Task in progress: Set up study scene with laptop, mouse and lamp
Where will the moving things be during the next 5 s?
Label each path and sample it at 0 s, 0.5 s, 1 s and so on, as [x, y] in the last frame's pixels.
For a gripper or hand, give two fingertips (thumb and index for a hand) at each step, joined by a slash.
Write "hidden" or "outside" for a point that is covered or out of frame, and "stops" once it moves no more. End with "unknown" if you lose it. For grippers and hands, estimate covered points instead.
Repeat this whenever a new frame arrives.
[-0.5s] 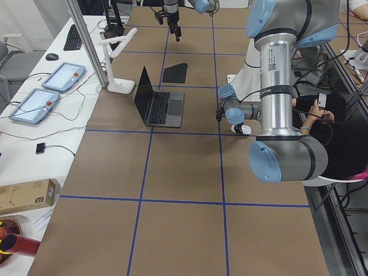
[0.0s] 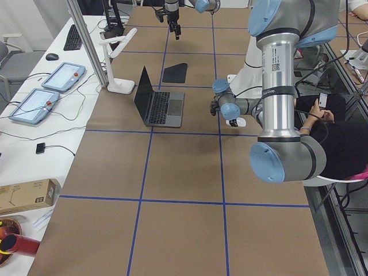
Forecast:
white computer mouse: [236, 122] [220, 110] [204, 97] [188, 85] [181, 77] [173, 69] [171, 67] [172, 70] [174, 73] stops
hand on the left: [323, 111]/[317, 99] [323, 110]/[317, 99] [323, 109]/[317, 100] [323, 109]/[317, 100] [325, 107]/[319, 96] [326, 105]/[321, 92] [324, 105]/[320, 94] [321, 106]/[316, 99] [317, 107]/[312, 104] stops
robot's left gripper: [236, 126]/[237, 118] [217, 112]/[218, 105] [199, 100]/[200, 93] [189, 89]/[189, 82] [181, 77]/[182, 70] [172, 69]/[173, 63] [172, 69]/[173, 63] [175, 71]/[176, 65] [174, 73]/[176, 63] [171, 77]/[174, 67] [162, 94]/[167, 84]
robot's right gripper: [178, 40]/[172, 33] [172, 31]/[166, 24] [170, 29]/[165, 22] [167, 29]/[162, 22] [165, 26]/[160, 19] [165, 25]/[161, 18] [165, 25]/[161, 18] [165, 25]/[161, 18] [165, 23]/[161, 17] [166, 16]/[165, 9] [173, 10]/[173, 5]

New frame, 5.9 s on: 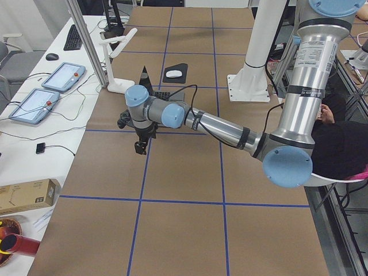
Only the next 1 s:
robot's left gripper: [145, 154]/[154, 139] [158, 185]/[167, 167] [168, 195]/[176, 176]

